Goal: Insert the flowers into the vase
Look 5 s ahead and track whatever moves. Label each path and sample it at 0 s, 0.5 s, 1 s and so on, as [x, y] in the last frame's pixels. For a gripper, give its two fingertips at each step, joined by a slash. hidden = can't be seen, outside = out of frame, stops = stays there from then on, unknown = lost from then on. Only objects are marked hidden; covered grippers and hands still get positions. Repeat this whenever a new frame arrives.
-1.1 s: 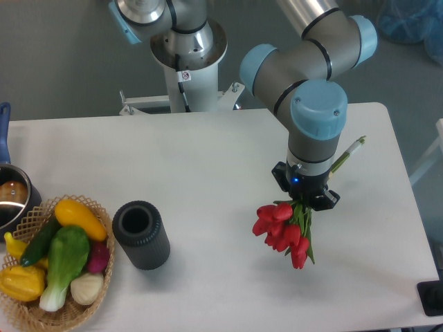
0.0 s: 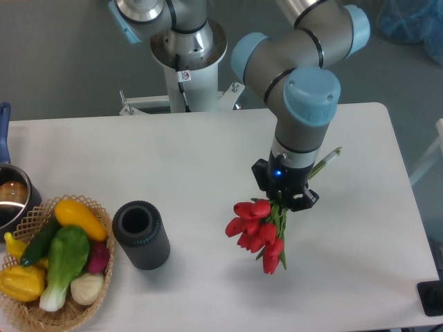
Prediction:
bouquet of red tulips: [269, 222] [238, 237] [202, 232] [169, 215] [153, 204] [137, 192] [129, 208] [117, 215] [120, 223] [122, 230] [124, 235]
gripper: [276, 207]/[276, 207] [257, 232]/[257, 232] [219, 233]/[219, 233] [168, 203]/[165, 200] [136, 168]/[134, 166] [132, 185]/[131, 182] [137, 209]/[134, 206] [125, 212]/[122, 209] [128, 220]/[125, 216] [135, 240]/[129, 232] [150, 247]/[124, 211]

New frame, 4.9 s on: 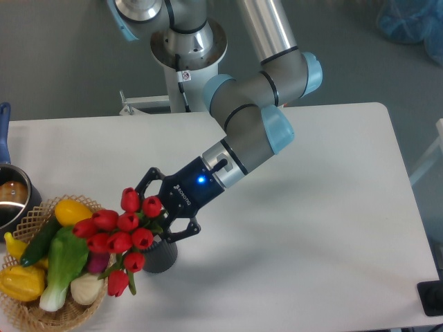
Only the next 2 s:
bouquet of red tulips: [123, 236] [135, 230] stops
gripper: [147, 246]/[125, 215] [165, 243]/[136, 208] [204, 236]/[170, 206] [259, 227]/[221, 202] [341, 213]/[302, 197]

